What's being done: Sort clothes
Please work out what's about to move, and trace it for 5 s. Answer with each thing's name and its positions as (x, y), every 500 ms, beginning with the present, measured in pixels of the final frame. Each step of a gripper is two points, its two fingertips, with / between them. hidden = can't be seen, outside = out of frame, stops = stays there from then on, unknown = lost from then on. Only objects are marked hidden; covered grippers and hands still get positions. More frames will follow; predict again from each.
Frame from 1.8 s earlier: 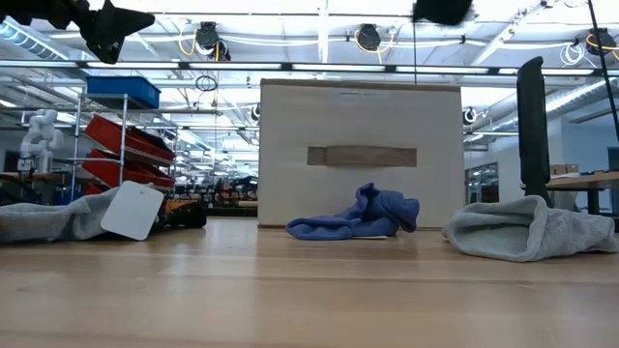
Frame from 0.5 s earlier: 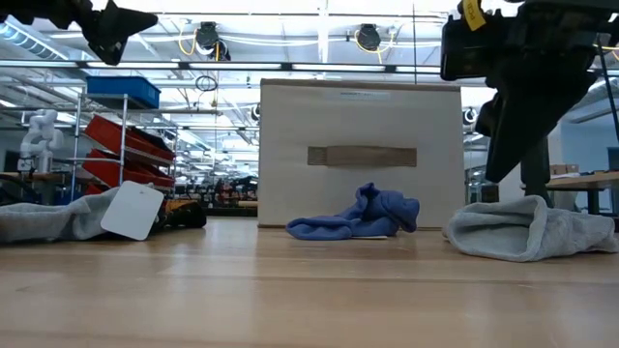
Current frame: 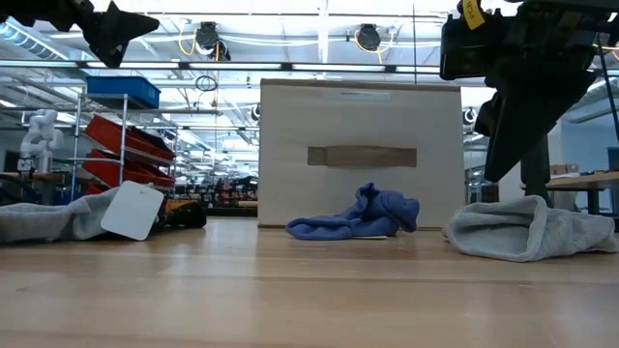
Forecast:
gray sock: (529, 230) (529, 230) (530, 231) (531, 232) (528, 233) (524, 234) (462, 145) hidden hidden (376, 49) (394, 83)
right gripper: (489, 183)/(476, 132) (486, 180)/(474, 132) (493, 199)/(474, 144) (499, 218)/(473, 155) (499, 233)/(480, 189) (495, 241)/(489, 226) (435, 116)/(431, 102) outside outside (373, 35)/(377, 33) (383, 74)/(389, 72)

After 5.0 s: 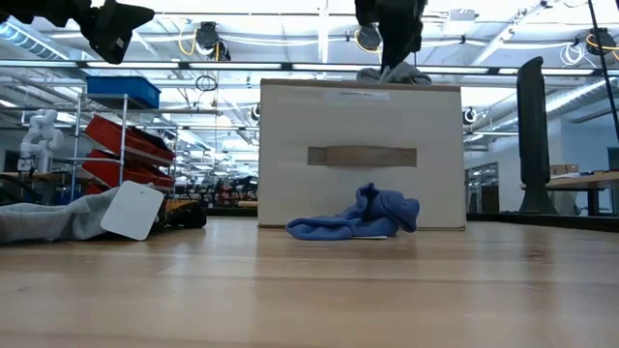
gray sock with white tag: (73, 217) (73, 217) (73, 217) (73, 217) (73, 217) (73, 216) (74, 215) (80, 157) (118, 113) (184, 64) (196, 65)
left gripper: (118, 64)/(155, 13) (118, 65)/(159, 24) (118, 67)/(162, 36) (118, 69)/(166, 48) (112, 162)/(121, 157) (48, 226)/(70, 215) (50, 231)/(60, 224) (75, 147)/(83, 141) (147, 31)/(157, 23) outside outside
right gripper: (383, 74)/(389, 72) (382, 72)/(385, 67) (381, 69)/(380, 62) (380, 66)/(376, 56) (375, 51)/(372, 42) (376, 43)/(372, 36) (373, 42)/(369, 33) (373, 42)/(369, 33) outside outside (246, 12)/(251, 0)

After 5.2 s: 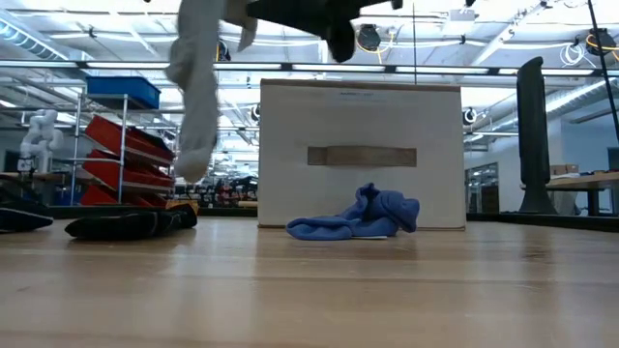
gray sock with white tag: (201, 66) (212, 68) (220, 68) (262, 51) (305, 34) (346, 41) hidden hidden hidden hidden hidden
left gripper: outside outside outside outside (195, 17)/(200, 12) (188, 64)/(194, 47) (191, 82)/(197, 65) (193, 82)/(197, 62) (195, 84)/(198, 64) (194, 89)/(196, 69) (190, 96)/(192, 76)
right gripper: (246, 12)/(251, 0) (227, 19)/(224, 0) (230, 6)/(230, 0) outside outside (358, 10)/(365, 8) (361, 58)/(368, 58) (366, 113)/(373, 113) (372, 130)/(381, 130) (368, 109)/(373, 104) (357, 70)/(353, 57)

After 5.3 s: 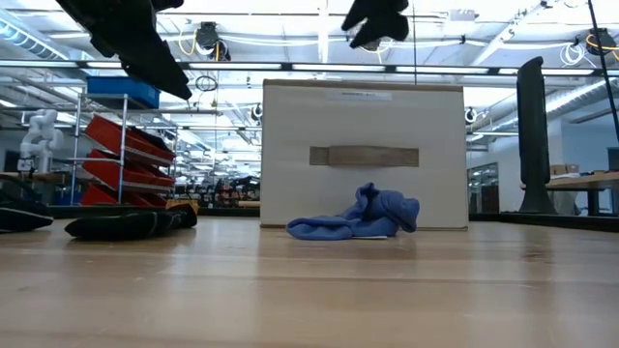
black sock with thin white lines: (133, 223) (133, 223) (133, 224) (146, 216) (162, 205) (186, 138) (216, 33) (221, 10) stops
left gripper: (188, 100)/(189, 80) (175, 151)/(179, 140) (147, 211)/(165, 205) (150, 207)/(168, 202) (162, 188)/(174, 182) outside outside outside outside outside outside
right gripper: (350, 47)/(341, 29) (343, 30)/(338, 20) (340, 49)/(335, 23) (336, 52)/(331, 19) (332, 47)/(328, 13) outside outside outside outside (242, 0)/(242, 0) (238, 1)/(238, 0)

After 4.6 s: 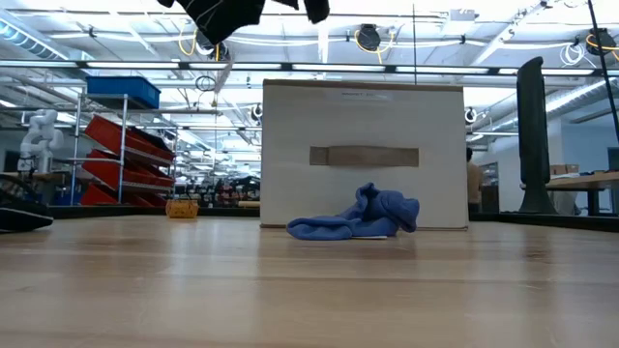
black sock with thin white lines: (221, 10) (223, 10) (225, 11) (255, 25) (292, 43) (321, 58) hidden hidden hidden hidden hidden
left gripper: outside outside (198, 0)/(205, 0) (201, 3)/(207, 1) (204, 7)/(208, 1) (206, 10)/(210, 2) (206, 10)/(210, 2) (201, 20)/(201, 4) (150, 61)/(154, 46) (88, 109)/(98, 98) (41, 157)/(54, 148)
right gripper: (242, 0)/(242, 0) (237, 2)/(237, 0) (233, 4)/(233, 0) (258, 20)/(257, 15) (290, 40)/(288, 35) (317, 57)/(312, 50) (323, 63)/(310, 51) (313, 56)/(301, 40) (299, 69)/(287, 52) (284, 88)/(271, 70) (275, 96)/(262, 79)

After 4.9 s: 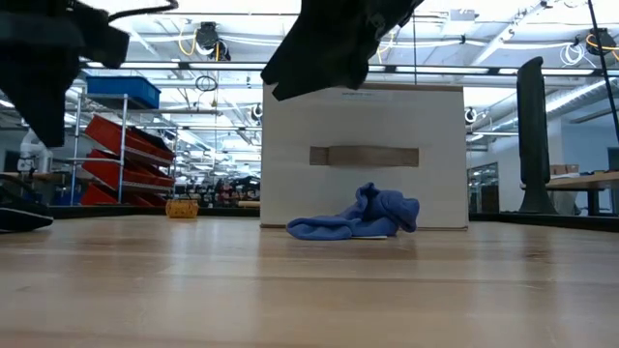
black sock with gray stripe: (15, 218) (13, 219) (14, 220) (18, 220) (28, 184) (99, 95) (180, 21) (186, 2) hidden hidden hidden
left gripper: (48, 149)/(63, 141) (14, 190)/(18, 177) (0, 212)/(0, 203) (0, 217)/(0, 212) (8, 180)/(15, 176) (86, 74)/(97, 69) outside outside outside outside outside
right gripper: (275, 98)/(262, 80) (275, 91)/(263, 72) (275, 88)/(262, 67) (275, 87)/(263, 67) (285, 24)/(285, 13) outside outside outside outside outside outside

